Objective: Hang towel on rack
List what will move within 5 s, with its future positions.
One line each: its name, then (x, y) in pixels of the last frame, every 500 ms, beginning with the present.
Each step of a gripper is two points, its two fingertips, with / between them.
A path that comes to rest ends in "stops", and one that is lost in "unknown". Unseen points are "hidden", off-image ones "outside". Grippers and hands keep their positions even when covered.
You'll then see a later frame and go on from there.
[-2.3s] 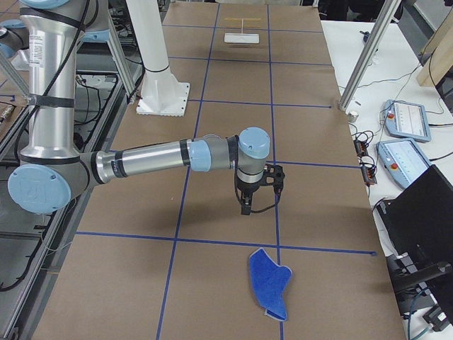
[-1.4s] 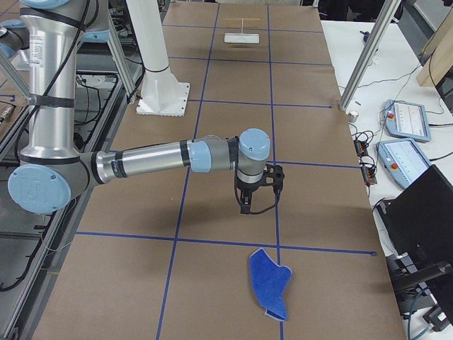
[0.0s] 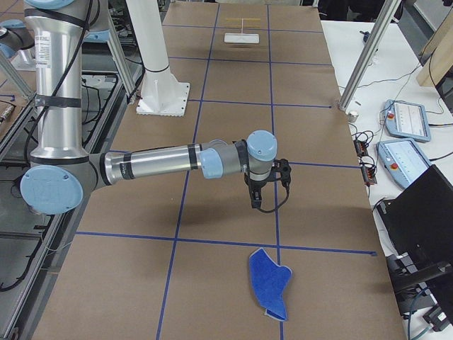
blue towel: (269, 282) (269, 282) (269, 282) (269, 282) (269, 282) (281, 252) (292, 222) (276, 161) (256, 112) (248, 87) (247, 72)
robot's left gripper: outside outside outside outside outside outside outside outside/(258, 0) (268, 8)/(273, 8) (274, 19)/(277, 18) (274, 30)/(278, 26)
robot's right gripper: (254, 185)/(257, 207) (274, 222)/(285, 244) (284, 246)/(300, 268) (277, 265)/(294, 286) (275, 271)/(288, 286) (287, 268)/(289, 270) (308, 219)/(309, 220) (289, 144)/(289, 145) (267, 96)/(267, 97) (254, 71)/(254, 71) (253, 58)/(254, 58)

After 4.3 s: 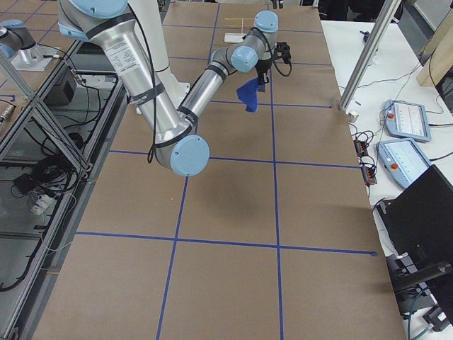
blue towel: (248, 94) (248, 79) (248, 65) (250, 56) hidden hidden hidden hidden hidden (264, 34) (259, 28)
robot's left gripper: (273, 12)/(278, 12) (274, 27)/(277, 25) (268, 34)/(272, 28) (262, 38)/(265, 29) (260, 38)/(263, 29) (259, 39)/(263, 30) (257, 39)/(259, 32) (258, 36)/(258, 35) (260, 31)/(260, 30) (262, 20)/(262, 20) (259, 10)/(259, 9)
robot's right gripper: (258, 80)/(258, 81) (252, 63)/(253, 63) (257, 51)/(257, 52) (257, 40)/(257, 40) (257, 35)/(258, 36) (258, 31)/(258, 31) (259, 30)/(260, 30) (259, 31)/(259, 32) (261, 29)/(263, 39) (273, 36)/(276, 56) (282, 71)/(285, 91)

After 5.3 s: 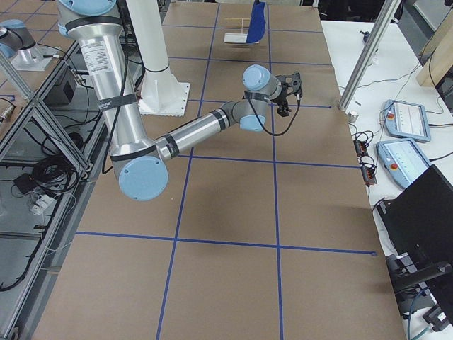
blue towel: (256, 24) (245, 24) (239, 22) (238, 21) (239, 22) (239, 26) stops
robot's left gripper: (255, 6)/(255, 6) (245, 7)/(245, 6) (237, 3)/(237, 3) (238, 2)/(238, 2) (241, 2)/(241, 2) (242, 3)/(243, 2) outside outside outside outside outside
robot's right gripper: (286, 90)/(289, 110) (289, 104)/(291, 125) (291, 107)/(293, 128) (292, 107)/(294, 128) (293, 108)/(295, 129) (294, 110)/(296, 131) (298, 119)/(300, 139) (289, 155)/(295, 175) (267, 189)/(274, 209) (254, 202)/(263, 223) (252, 203)/(264, 224)

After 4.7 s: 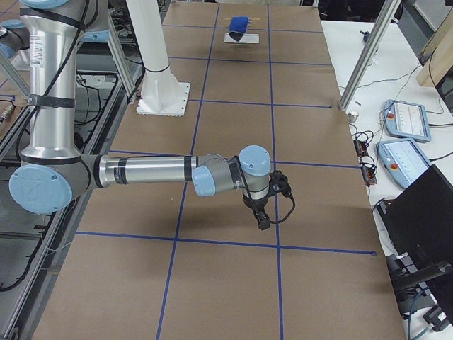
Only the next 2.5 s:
robot's right gripper: (251, 205)/(262, 226) (256, 199)/(268, 220) (258, 197)/(270, 218) (255, 193)/(265, 215) stops

